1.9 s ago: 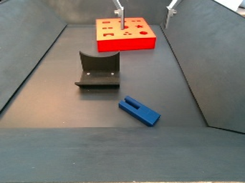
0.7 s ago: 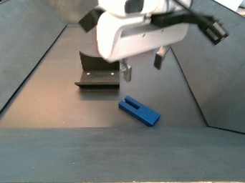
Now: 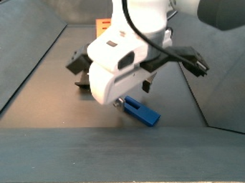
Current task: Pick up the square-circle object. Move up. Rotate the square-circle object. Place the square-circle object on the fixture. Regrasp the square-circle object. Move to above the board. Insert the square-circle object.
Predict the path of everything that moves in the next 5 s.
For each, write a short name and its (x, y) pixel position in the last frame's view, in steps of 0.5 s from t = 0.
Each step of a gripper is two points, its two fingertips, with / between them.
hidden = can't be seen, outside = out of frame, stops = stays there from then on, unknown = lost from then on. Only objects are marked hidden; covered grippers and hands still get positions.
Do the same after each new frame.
blue square-circle peg: (139, 111) (139, 111) (142, 109) (142, 105) (141, 103) (148, 86) (160, 67) (163, 63) (162, 64) (158, 64) (153, 63)
gripper: (122, 108)/(144, 91) (124, 115)/(144, 97) (131, 108)/(140, 100) (131, 105)/(139, 97) (128, 104)/(137, 97) (129, 92)/(139, 84) (145, 67)/(154, 60) (151, 61)/(161, 56) (149, 60)/(163, 57) (149, 58)/(163, 59) (149, 57)/(163, 60)

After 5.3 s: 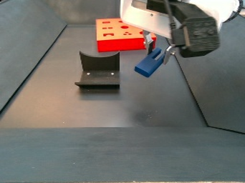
blue square-circle peg: (151, 63) (149, 61) (149, 59) (148, 56) (149, 56) (151, 55) (153, 54) (156, 53) (157, 57) (156, 64) (154, 71)
gripper: (150, 56)/(163, 61) (151, 55)/(161, 62) (153, 54)/(159, 63) (155, 54)/(157, 63) (158, 55)/(154, 63) (160, 55)/(152, 62) (162, 57)/(150, 61) (163, 58)/(149, 59) (163, 60)/(149, 61) (162, 71)/(148, 71) (160, 77)/(147, 78)

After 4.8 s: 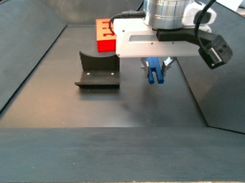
blue square-circle peg: (155, 69) (154, 74) (153, 81) stops
gripper: (161, 75)/(147, 75) (159, 79)/(147, 80) (159, 81)/(146, 82) (167, 75)/(138, 76) (170, 62)/(139, 63) (171, 55)/(142, 60) (167, 54)/(144, 65) (163, 52)/(149, 67) (158, 51)/(154, 69) (152, 51)/(161, 69) (148, 51)/(166, 68)

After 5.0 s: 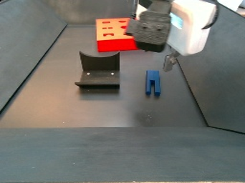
gripper: (148, 51)/(166, 68) (144, 53)/(170, 66) (141, 55)/(172, 64) (140, 58)/(172, 60) (141, 64)/(172, 64) (140, 74)/(169, 74) (139, 80)/(168, 80) (139, 84)/(166, 84) (138, 87)/(165, 87) stops

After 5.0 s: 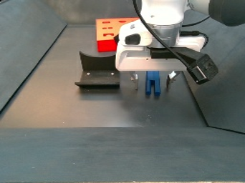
blue square-circle peg: (153, 83) (153, 83) (153, 83) (153, 81) (153, 76) (154, 70) (156, 59) (158, 45) (158, 32) (148, 25) (130, 26)
gripper: (138, 87)/(165, 87) (138, 87)/(165, 87) (138, 87)/(165, 87) (138, 87)/(165, 87) (145, 85)/(158, 85) (147, 75)/(160, 75) (147, 64)/(161, 65) (149, 51)/(164, 51) (153, 34)/(169, 34) (139, 29)/(155, 30) (120, 30)/(137, 32)

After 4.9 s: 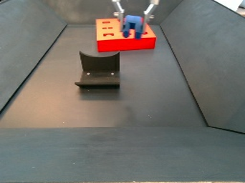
blue square-circle peg: (133, 26) (119, 27) (111, 23) (104, 19) (98, 20) (100, 40) (100, 55) (100, 66) stops
gripper: (124, 30)/(140, 31) (109, 31)/(126, 32) (100, 26)/(116, 27) (93, 24)/(109, 24) (89, 23)/(105, 23) (93, 45)/(107, 45) (94, 63)/(106, 63) (88, 74)/(110, 74) (82, 61)/(111, 61) (78, 44)/(110, 43) (78, 23)/(110, 22)

